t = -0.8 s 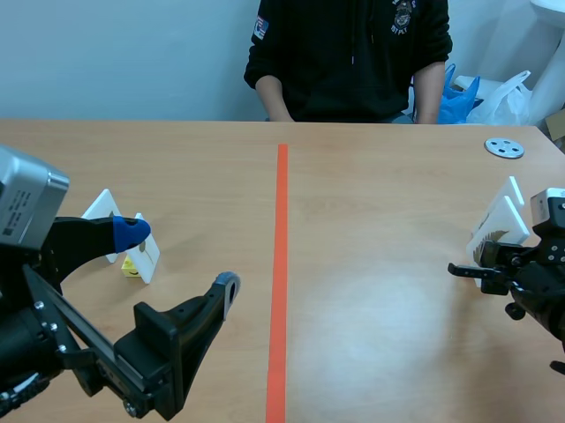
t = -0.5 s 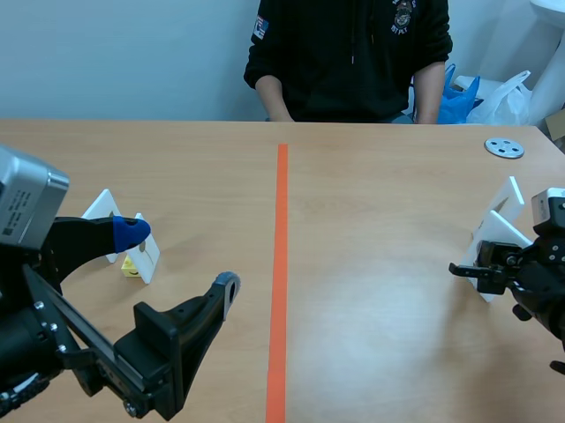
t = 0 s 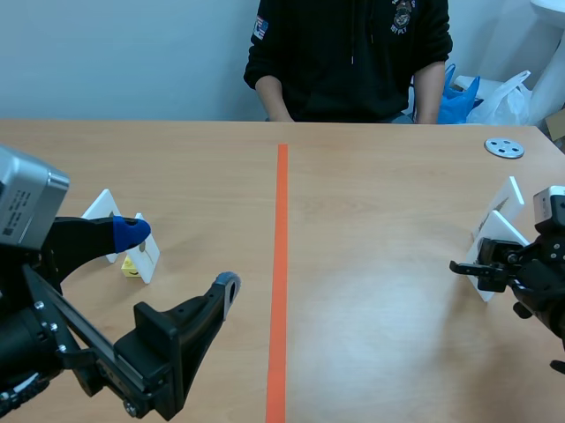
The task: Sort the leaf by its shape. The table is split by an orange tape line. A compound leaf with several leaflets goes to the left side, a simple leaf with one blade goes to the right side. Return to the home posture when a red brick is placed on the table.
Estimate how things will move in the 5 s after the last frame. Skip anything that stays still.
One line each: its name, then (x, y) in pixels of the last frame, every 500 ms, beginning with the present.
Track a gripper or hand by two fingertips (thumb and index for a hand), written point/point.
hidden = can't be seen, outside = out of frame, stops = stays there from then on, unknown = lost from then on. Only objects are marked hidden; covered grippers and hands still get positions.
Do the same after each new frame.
red and green brick flower: hidden hidden hidden hidden hidden hidden hidden hidden (436, 79) (359, 148) (296, 225)
hand on the left: outside outside outside outside outside (308, 129)/(299, 140) (334, 124)/(326, 134) (331, 123)/(323, 133) (347, 130)/(339, 139) outside outside
hand on the right: outside outside outside outside (458, 115)/(468, 124) (450, 113)/(456, 115) (417, 108)/(422, 112) (426, 101)/(430, 101) (438, 79)/(440, 69) (366, 145)/(372, 129) (305, 221)/(316, 202)
robot's right gripper: (482, 244)/(498, 246) (545, 155)/outside outside (452, 174)/(540, 152) (376, 243)/(455, 211) stops

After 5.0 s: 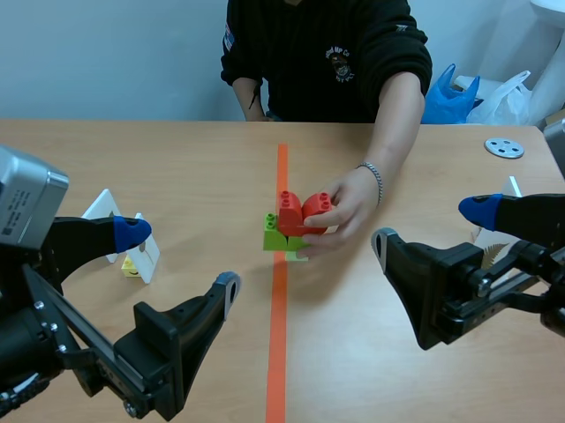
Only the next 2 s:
red and green brick flower: (296, 225) (276, 244) stops
hand on the right: (305, 221)/(316, 202) (285, 249)/(301, 213) (353, 78)/(344, 96) outside outside

